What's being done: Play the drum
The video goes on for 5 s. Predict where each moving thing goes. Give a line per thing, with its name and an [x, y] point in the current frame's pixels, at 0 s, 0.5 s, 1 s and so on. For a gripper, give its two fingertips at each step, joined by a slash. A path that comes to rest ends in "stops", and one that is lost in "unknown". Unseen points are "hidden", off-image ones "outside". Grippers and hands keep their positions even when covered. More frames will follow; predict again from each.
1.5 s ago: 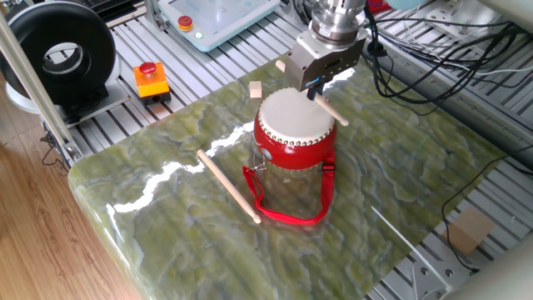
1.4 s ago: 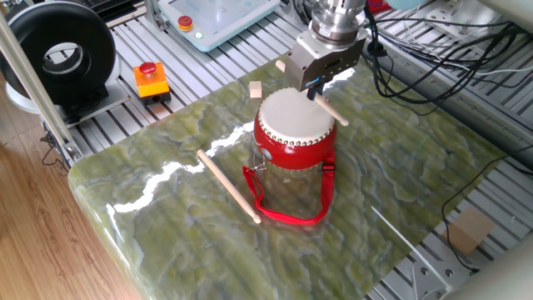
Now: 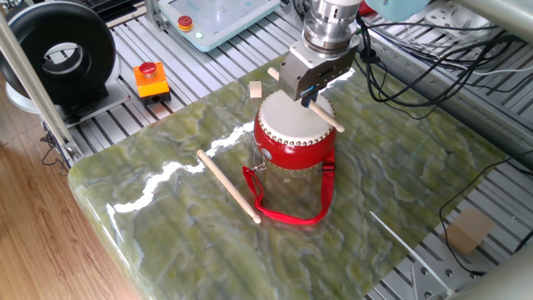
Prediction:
gripper: [307, 102]/[310, 101] [306, 103]/[308, 102] [306, 102]/[308, 101] [306, 102]/[308, 100] [303, 99]/[305, 98] [302, 99]/[304, 98] [300, 101]/[308, 97] [296, 101]/[311, 93] [298, 98]/[313, 91] [304, 94]/[319, 86] [310, 88]/[325, 80]

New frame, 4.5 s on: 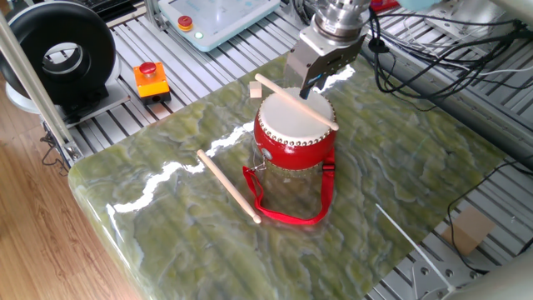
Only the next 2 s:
gripper: [303, 95]/[318, 87] [309, 88]/[325, 80] [319, 83]/[327, 79] [329, 81]/[331, 80] [332, 81]/[335, 80]

